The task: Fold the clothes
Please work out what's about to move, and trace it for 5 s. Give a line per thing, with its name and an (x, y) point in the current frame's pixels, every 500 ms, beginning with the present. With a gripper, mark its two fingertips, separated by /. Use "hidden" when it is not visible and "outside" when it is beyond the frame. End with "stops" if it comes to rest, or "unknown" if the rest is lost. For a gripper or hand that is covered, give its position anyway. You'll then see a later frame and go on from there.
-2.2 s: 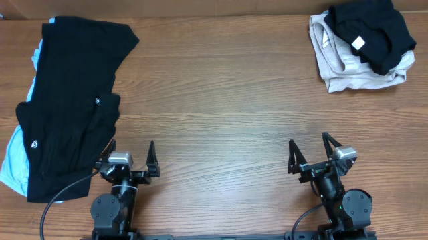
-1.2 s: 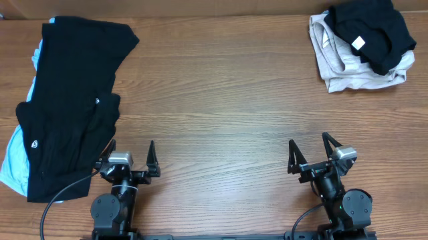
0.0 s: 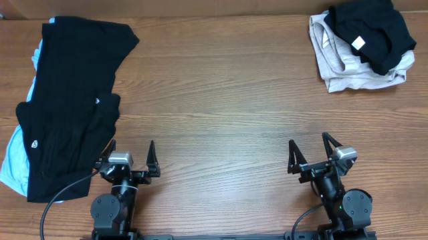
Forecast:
robot's left gripper: (116, 141)/(152, 142) (116, 141)/(152, 142) (116, 141)/(152, 142) (116, 141)/(152, 142) (114, 142)/(150, 142) (116, 139)/(153, 142) (99, 131)/(141, 132) (102, 118)/(141, 117) (106, 114)/(139, 110) (82, 101)/(113, 98) (82, 106)/(104, 104)
robot's right gripper: (292, 141)/(324, 134) (292, 141)/(324, 134) (292, 141)/(324, 134) (292, 141)/(324, 134) (292, 141)/(324, 134) (291, 141)/(324, 132) (297, 125)/(333, 114) (274, 94)/(306, 81) (254, 103)/(277, 93) stops

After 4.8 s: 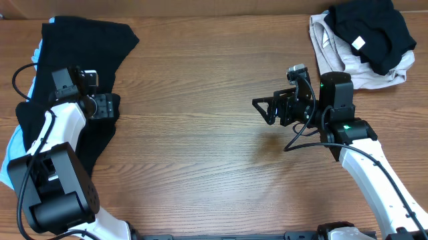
black shirt with white logo: (71, 105) (74, 101) (78, 97) (87, 95) (124, 84) (163, 73) (188, 75) (206, 88) (224, 100) (227, 103) (227, 103)
light blue shirt: (51, 115) (51, 115) (51, 116) (56, 117) (80, 115) (105, 113) (116, 113) stops
robot's left gripper: (83, 107)/(108, 106) (92, 107)/(97, 107) (111, 97)/(111, 97) (179, 95)/(179, 95) (208, 70)/(209, 70) (216, 10)/(216, 10) (264, 12)/(264, 12) (275, 37)/(301, 58) (169, 49)/(201, 53) (130, 72)/(169, 75) (113, 104)/(154, 102)
robot's right gripper: (254, 103)/(275, 94) (256, 102)/(275, 94) (256, 101)/(276, 94) (262, 98)/(280, 93) (295, 91)/(313, 93) (295, 93)/(311, 95) (310, 92)/(326, 96) (335, 95)/(352, 102) (333, 95)/(352, 102) (327, 96)/(346, 102) (327, 97)/(345, 103)

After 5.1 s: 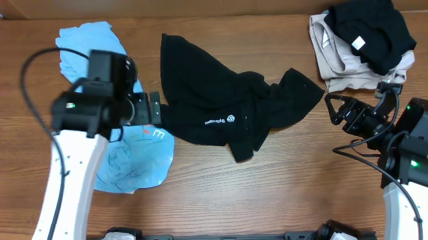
light blue shirt: (116, 113) (116, 113) (116, 113) (116, 113) (109, 110) (94, 109) (80, 112) stops
robot's left gripper: (118, 112)/(157, 108) (120, 141)/(152, 132) (126, 150)/(157, 140) (119, 155)/(149, 145) (113, 155)/(142, 143) (83, 162)/(108, 142) (60, 170)/(81, 146) (39, 138)/(62, 114) (92, 79)/(123, 72) (133, 57)/(165, 62) (143, 74)/(172, 77)
robot's right gripper: (327, 97)/(345, 103) (326, 98)/(345, 104) (325, 98)/(344, 105) (325, 98)/(344, 105) (325, 98)/(344, 105) (326, 98)/(345, 104) (327, 98)/(346, 104) (327, 97)/(347, 103) (326, 96)/(345, 101) (324, 97)/(342, 102) (272, 108)/(292, 111)

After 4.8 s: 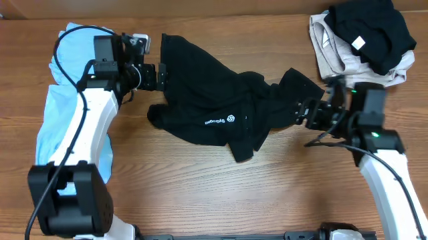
black shirt with white logo: (227, 103) (227, 103) (229, 103) (243, 108) (246, 109) (246, 109) (245, 111) (238, 113) (228, 113) stops
robot's left gripper: (140, 69)/(169, 72) (145, 75)/(174, 79) (143, 73)/(172, 76) (151, 70)/(178, 74) (159, 65)/(180, 66) (175, 60)/(176, 60) (163, 66)/(163, 66) (132, 70)/(132, 70) (107, 81)/(107, 81) (107, 82)/(107, 82) (109, 89)/(109, 89)
robot's right gripper: (287, 105)/(306, 108) (261, 119)/(278, 121) (271, 123)/(275, 124) (295, 132)/(310, 138) (291, 122)/(318, 133) (291, 120)/(317, 130) (287, 120)/(312, 130) (276, 124)/(288, 127) (260, 147)/(279, 150) (257, 160)/(274, 164) (280, 145)/(280, 145)

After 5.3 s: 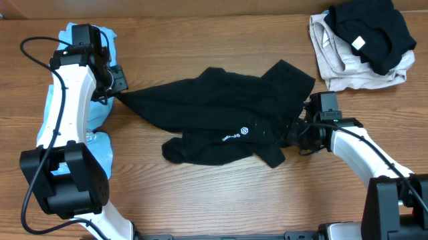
black shirt with white logo: (228, 113) (225, 113) (225, 112) (232, 109) (244, 103) (242, 104) (240, 104) (239, 104) (239, 104) (239, 104) (219, 94)
robot's left gripper: (116, 91)/(116, 91) (118, 91)/(118, 91) (118, 91)/(118, 91) (118, 91)/(118, 91) (124, 95)/(124, 95) (126, 94)/(126, 94) (126, 93)/(126, 93) (125, 92)/(126, 92) (125, 92)/(126, 92) (122, 95)/(123, 95) (108, 68)/(108, 68)
robot's right gripper: (288, 136)/(290, 138) (260, 151)/(279, 156) (263, 138)/(272, 140) (286, 124)/(286, 124) (302, 76)/(325, 87) (244, 123)/(270, 121) (231, 151)/(252, 143) (225, 169)/(243, 156) (228, 161)/(233, 157) (241, 158)/(241, 158) (268, 105)/(268, 105)

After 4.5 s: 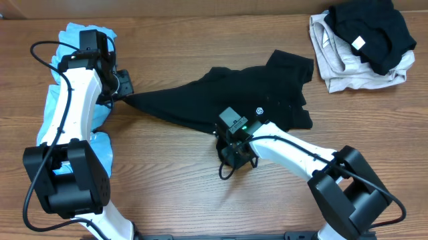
black shirt with white logo: (239, 104) (219, 94) (199, 85) (229, 114) (238, 155) (217, 109) (213, 94) (212, 98) (212, 101) stops
robot's left gripper: (122, 95)/(123, 95) (108, 68)/(108, 68) (86, 43)/(86, 43) (48, 49)/(49, 49) (46, 72)/(46, 72) (92, 41)/(92, 41) (123, 29)/(123, 29) (131, 50)/(131, 50) (129, 64)/(129, 64) (132, 75)/(132, 75) (120, 77)/(142, 76)
robot's right gripper: (241, 158)/(241, 158) (268, 105)/(268, 105) (330, 69)/(330, 69) outside outside (377, 53)/(377, 53) (311, 32)/(311, 32) (298, 57)/(298, 57) (297, 86)/(297, 86) (298, 94)/(298, 94) (288, 108)/(299, 110)

